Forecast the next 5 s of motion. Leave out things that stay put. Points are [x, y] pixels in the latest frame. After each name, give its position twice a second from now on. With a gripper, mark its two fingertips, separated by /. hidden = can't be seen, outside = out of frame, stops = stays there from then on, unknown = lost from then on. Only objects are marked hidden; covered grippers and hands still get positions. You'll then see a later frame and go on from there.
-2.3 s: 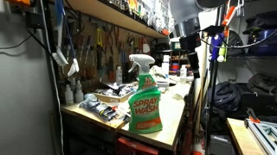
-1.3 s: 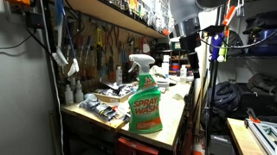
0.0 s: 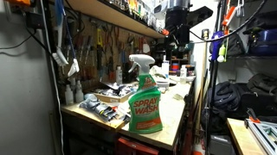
gripper: [168, 61]/[179, 60] [156, 54]/[170, 55] [154, 58]/[168, 61] [154, 57]/[167, 61] [150, 55]/[161, 60] [139, 61]/[149, 66] [138, 65]/[146, 69] [142, 66]/[151, 71] [141, 70]/[151, 78] [141, 73]/[147, 78] [143, 72]/[148, 76]

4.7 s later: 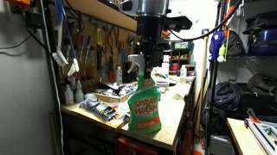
green spray bottle: [144, 98] [145, 92] [148, 90] [153, 80] [154, 77] [150, 63] [147, 61] [151, 60] [152, 62] [148, 62] [145, 65]
gripper: [141, 73]/[146, 78] [145, 68]/[149, 71] [148, 67]/[152, 69] [151, 55]/[155, 56] [152, 54]/[156, 55] [150, 44]/[151, 44] [149, 44]/[147, 45] [153, 44]/[151, 45] [154, 48]/[152, 49] [152, 48]/[149, 48] [148, 52]/[145, 54]

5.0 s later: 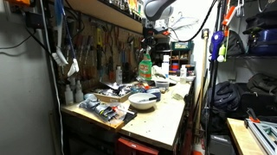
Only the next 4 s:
green spray bottle: [145, 65] [145, 69] [146, 72] [146, 72] [148, 71] stops
gripper: [148, 52]/[145, 54] [147, 58]/[144, 59] [147, 60]/[145, 62] [147, 60]/[145, 61] [149, 59]/[147, 61] [149, 60]/[146, 61] [149, 61]/[147, 62] [150, 61]/[147, 63] [153, 53]/[148, 55]

